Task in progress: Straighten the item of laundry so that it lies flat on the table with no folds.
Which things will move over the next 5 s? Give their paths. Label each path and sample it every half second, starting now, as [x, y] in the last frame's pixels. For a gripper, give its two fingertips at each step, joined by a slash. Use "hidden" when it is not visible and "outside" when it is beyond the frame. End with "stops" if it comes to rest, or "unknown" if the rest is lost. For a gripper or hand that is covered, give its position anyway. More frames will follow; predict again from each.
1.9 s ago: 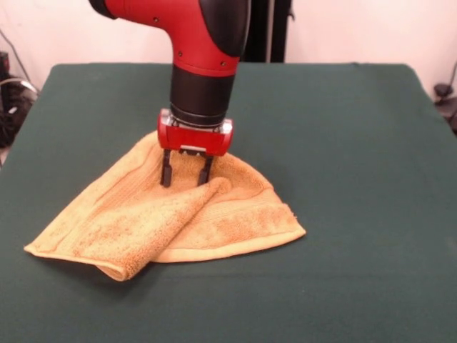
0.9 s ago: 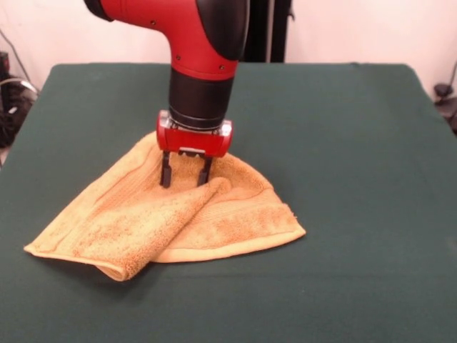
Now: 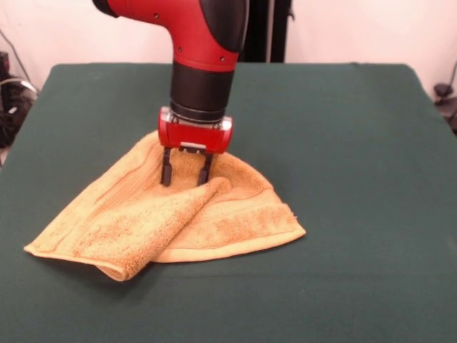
orange towel: [167, 209] [168, 209] [181, 196] [188, 190] [189, 189] [195, 183] [210, 172] [234, 159] [246, 151] [250, 149] [250, 149]
gripper: [201, 189]/[174, 186] [201, 188]/[175, 184] [209, 177]/[183, 174] [222, 170]/[197, 167] [222, 170]/[197, 167] [224, 164]/[200, 161] [239, 157]/[215, 154] [268, 145]/[244, 142] [277, 137]/[254, 134] [281, 135]/[258, 131] [280, 135]/[257, 131]

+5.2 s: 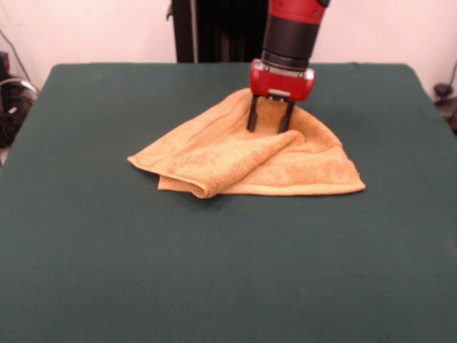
orange towel: [250, 149] [250, 149] [250, 149] [250, 149] [250, 149] [250, 149] [250, 149] [250, 149] [255, 147] [261, 145] [263, 144]
gripper: [280, 135]/[257, 131] [280, 135]/[258, 131] [280, 135]/[258, 131] [280, 135]/[257, 131] [280, 135]/[258, 131] [280, 135]/[258, 131] [280, 135]/[258, 131] [281, 135]/[258, 131] [287, 133]/[264, 130] [294, 132]/[271, 128] [294, 132]/[271, 127]

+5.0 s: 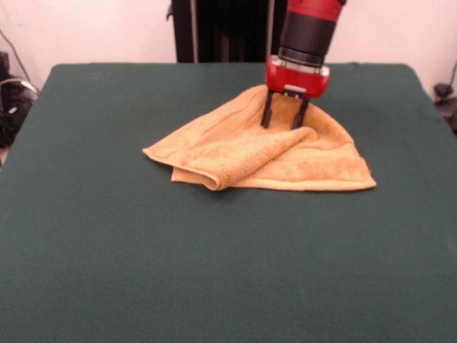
orange towel: [264, 144] [271, 141] [276, 139] [282, 136] stops
gripper: [294, 132]/[271, 127] [300, 130]/[278, 125] [306, 129]/[284, 124] [311, 126]/[289, 121] stops

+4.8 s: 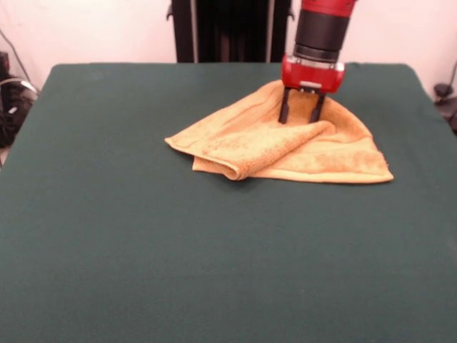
gripper: [311, 126]/[289, 123] [311, 127]/[289, 123] [311, 127]/[289, 123] [311, 127]/[289, 123] [311, 127]/[289, 123] [313, 122]/[290, 118] [330, 53]/[306, 51] [317, 44]/[290, 41] [260, 102]/[235, 98] [247, 139]/[223, 137] [247, 148]/[223, 146]

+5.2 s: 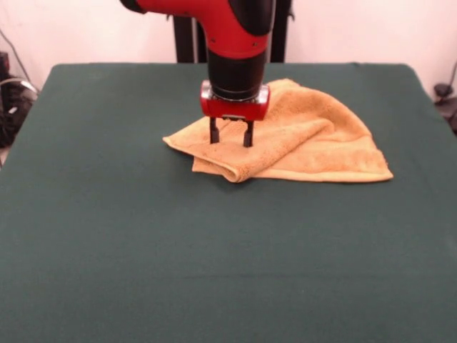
gripper: [246, 148]/[222, 146] [246, 148]/[222, 146] [246, 148]/[222, 146] [246, 149]/[222, 146] [246, 149]/[222, 146] [246, 149]/[221, 146] [245, 149]/[221, 147] [245, 149]/[221, 147] [245, 149]/[221, 147] [244, 149]/[224, 147] [235, 148]/[235, 148]

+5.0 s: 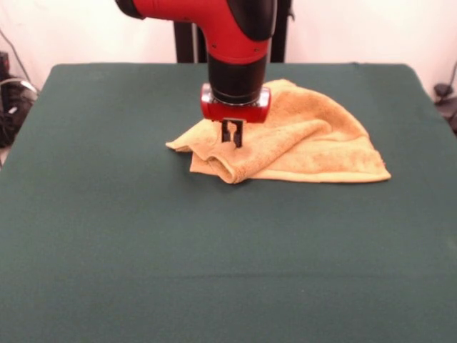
orange towel: [281, 137] [281, 137] [281, 137] [266, 138] [229, 138] [222, 138] stops
gripper: [235, 148]/[235, 148] [235, 148]/[234, 148] [234, 148]/[234, 148] [217, 146]/[217, 146] [177, 144]/[177, 144] [173, 144]/[173, 144] [173, 143]/[173, 143] [173, 142]/[173, 142] [175, 138]/[174, 138] [175, 132]/[175, 132] [177, 128]/[176, 128]

